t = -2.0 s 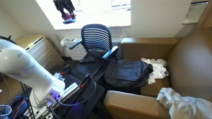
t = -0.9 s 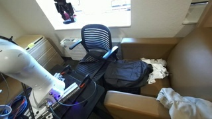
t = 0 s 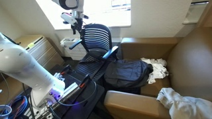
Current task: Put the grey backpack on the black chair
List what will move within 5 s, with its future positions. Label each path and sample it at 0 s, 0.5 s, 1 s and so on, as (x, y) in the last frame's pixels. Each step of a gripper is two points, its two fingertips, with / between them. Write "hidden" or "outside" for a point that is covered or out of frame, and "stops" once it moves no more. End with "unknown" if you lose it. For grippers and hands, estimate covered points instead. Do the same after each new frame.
gripper: (82, 39)/(75, 34) (95, 57)/(92, 51) (101, 63)/(99, 55) (119, 74)/(120, 64) (127, 76)/(125, 66) (147, 86)/(142, 75) (152, 83)/(143, 74) (152, 67)/(141, 63) (149, 66)/(138, 63) (146, 68)/(136, 67) (153, 71)/(142, 69)

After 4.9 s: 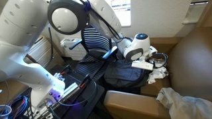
grey backpack: (127, 74) (127, 74) (127, 74) (127, 74) (127, 74) (127, 74) (127, 74) (130, 72) (141, 66) (148, 60) (146, 57)
gripper: (150, 69)/(140, 68) (152, 71)/(142, 69) (153, 71)/(142, 71) (147, 68)/(137, 67) (152, 71)/(141, 70) (150, 71)/(140, 70) (147, 73)/(142, 72) (145, 69)/(144, 69) (158, 55)/(158, 55) (154, 39)/(153, 39) (149, 44)/(148, 44)

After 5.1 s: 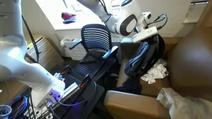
grey backpack: (145, 56) (143, 38) (141, 21) (136, 4) (92, 1) (78, 4) (92, 10) (90, 17) (91, 19) (88, 27) (89, 34)
gripper: (150, 42)/(149, 43) (166, 11)/(165, 12) outside outside outside outside outside outside outside (80, 3)/(80, 4) (80, 9)/(79, 9)

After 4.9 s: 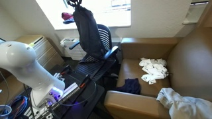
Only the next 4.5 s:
grey backpack: (89, 33) (89, 39) (84, 46) (90, 50) (91, 51) (95, 46) (99, 43) (100, 44) stops
gripper: (80, 9)/(79, 9) (78, 19)/(78, 19) (79, 28)/(79, 28) (81, 32)/(80, 33) (84, 35)/(83, 35) (91, 30)/(91, 30) (97, 24)/(97, 25) (102, 25)/(101, 25) (103, 25)/(101, 27) (105, 24)/(104, 25)

